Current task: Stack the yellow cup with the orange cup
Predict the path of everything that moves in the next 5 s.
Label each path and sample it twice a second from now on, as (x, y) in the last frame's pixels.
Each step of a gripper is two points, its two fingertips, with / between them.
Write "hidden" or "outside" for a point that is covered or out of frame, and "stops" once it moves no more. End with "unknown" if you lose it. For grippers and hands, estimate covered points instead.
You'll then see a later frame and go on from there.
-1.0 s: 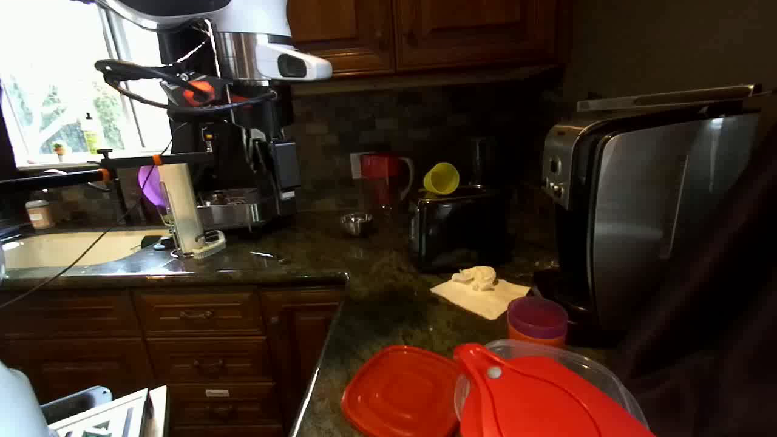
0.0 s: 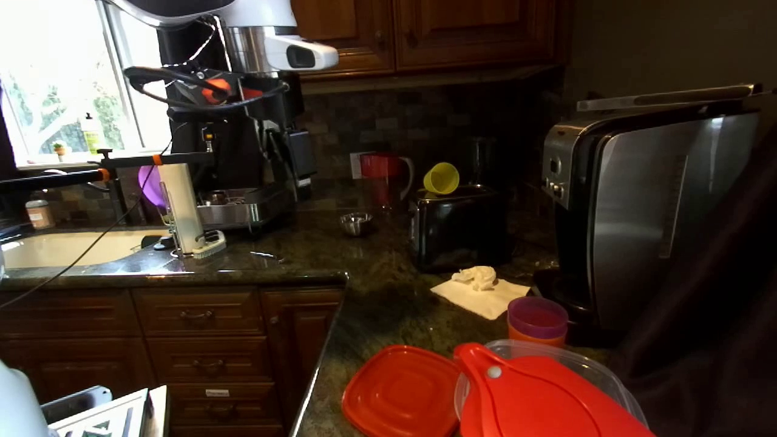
yellow plastic cup: (441, 178) (441, 178) (441, 178) (441, 178) (441, 178) (441, 178) (441, 178) (441, 178) (441, 178) (442, 176) (439, 161)
gripper: (304, 201)/(282, 184) (359, 151)/(331, 138) (387, 142)/(359, 128) (387, 137)/(360, 123) (408, 154)/(384, 136) (441, 160)/(419, 140) (444, 166)/(425, 142) (445, 177)/(429, 151) (441, 173)/(429, 155) (438, 167)/(436, 165) (428, 146)/(427, 145)

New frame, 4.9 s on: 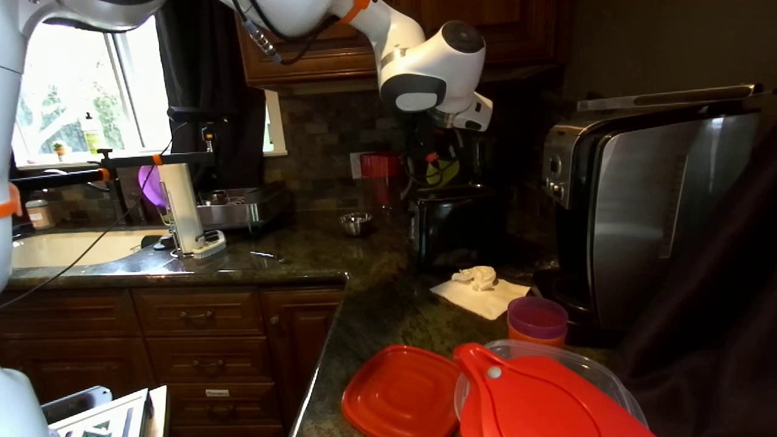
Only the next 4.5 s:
yellow plastic cup: (442, 171) (433, 140) (439, 175) (480, 208) (493, 238) (509, 251) (527, 261) (532, 279) (534, 298) (536, 317)
gripper: (435, 158)/(434, 157) (425, 128)/(424, 127) (433, 167)/(432, 166) (468, 193)/(467, 192) (485, 222)/(484, 222) (501, 227)/(500, 226) (519, 241)/(517, 240) (528, 257)/(526, 256) (534, 263)/(527, 257) (525, 230)/(506, 212)

